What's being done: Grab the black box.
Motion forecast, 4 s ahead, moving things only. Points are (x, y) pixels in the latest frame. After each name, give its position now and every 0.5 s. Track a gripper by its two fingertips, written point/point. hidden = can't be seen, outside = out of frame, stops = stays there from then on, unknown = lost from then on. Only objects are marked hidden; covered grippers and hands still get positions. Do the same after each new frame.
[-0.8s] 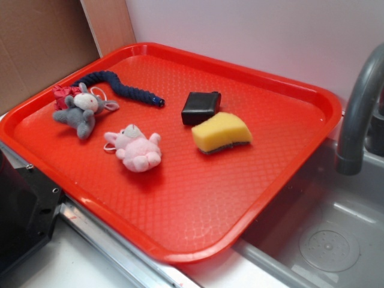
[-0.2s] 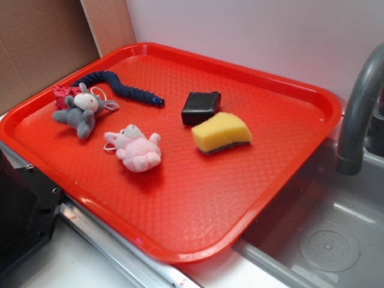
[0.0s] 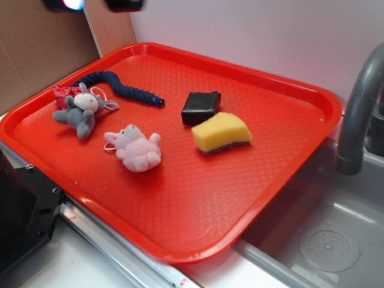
black box: (201, 108) (201, 108) (201, 108) (202, 108) (207, 107) (216, 107) (199, 90) (135, 39) (79, 1)
yellow sponge: (222, 133) (222, 133) (222, 133) (222, 133) (223, 133) (226, 136) (228, 140) stops
black robot gripper: (73, 5)/(114, 6) (87, 10)/(129, 9) (142, 53)/(178, 57) (169, 84)/(202, 88) (180, 100)/(213, 102) (200, 107)/(228, 112) (188, 89)/(209, 95) (143, 48)/(163, 52) outside

